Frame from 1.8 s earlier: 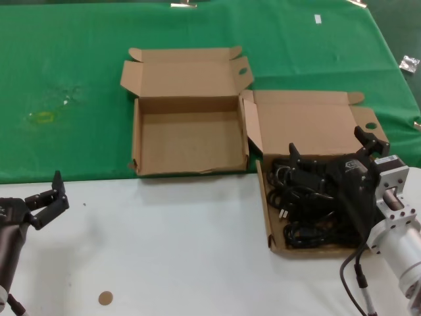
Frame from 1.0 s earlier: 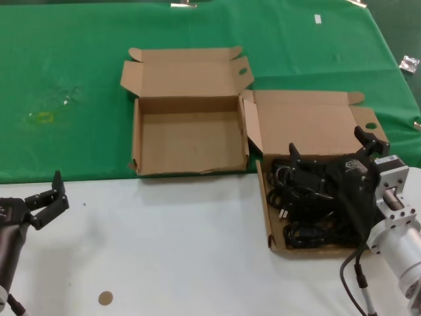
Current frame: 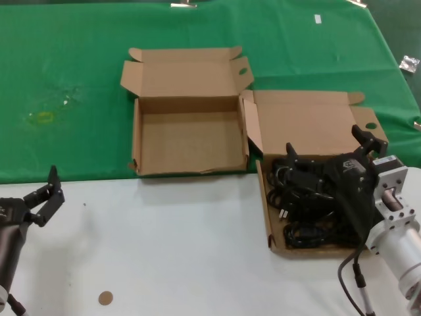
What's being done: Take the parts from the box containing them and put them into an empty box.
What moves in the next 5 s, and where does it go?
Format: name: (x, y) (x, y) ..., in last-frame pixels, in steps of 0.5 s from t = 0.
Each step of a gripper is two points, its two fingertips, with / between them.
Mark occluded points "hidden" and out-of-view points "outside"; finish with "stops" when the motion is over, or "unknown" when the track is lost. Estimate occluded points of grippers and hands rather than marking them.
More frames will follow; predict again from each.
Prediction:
bundled black power cable: (320, 190) (320, 190) (320, 190) (320, 190) (320, 190) (320, 190) (319, 190) (305, 164) (288, 131) (220, 114) (193, 106)
robot's left gripper: outside/(56, 169) (5, 167)/(44, 165) (16, 165)/(34, 163) (22, 164)/(29, 163) stops
robot's right gripper: (292, 147)/(355, 130) (290, 147)/(344, 109) (312, 192)/(335, 129) (331, 224)/(333, 160) (328, 218)/(328, 160) (325, 226)/(324, 177) (321, 214)/(320, 191) (316, 191)/(315, 182) (276, 138)/(276, 132) (208, 120)/(209, 113) (175, 109)/(176, 103)

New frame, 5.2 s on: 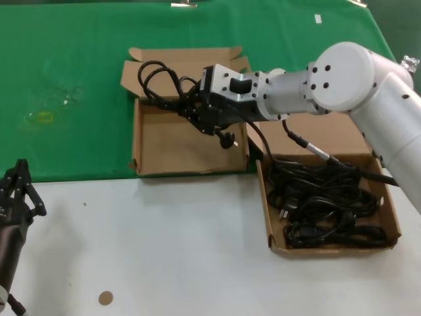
bundled black power cable: (185, 104) (197, 108) (196, 117) (188, 129) stops
robot's left gripper: (23, 164)/(28, 163) (23, 164)/(28, 163) (23, 164)/(28, 163) (23, 164)/(28, 163) (22, 164)/(28, 163) (17, 164)/(34, 163) (4, 168)/(44, 165) outside/(56, 169) outside/(59, 171) stops
robot's right gripper: (177, 109)/(178, 103) (189, 111)/(189, 105) (191, 111)/(192, 103) (189, 113)/(192, 91) (188, 113)/(196, 71) (180, 124)/(200, 71) (185, 130)/(220, 78) (207, 131)/(254, 89) (244, 137)/(300, 107) (290, 147)/(352, 130) (295, 149)/(358, 133)

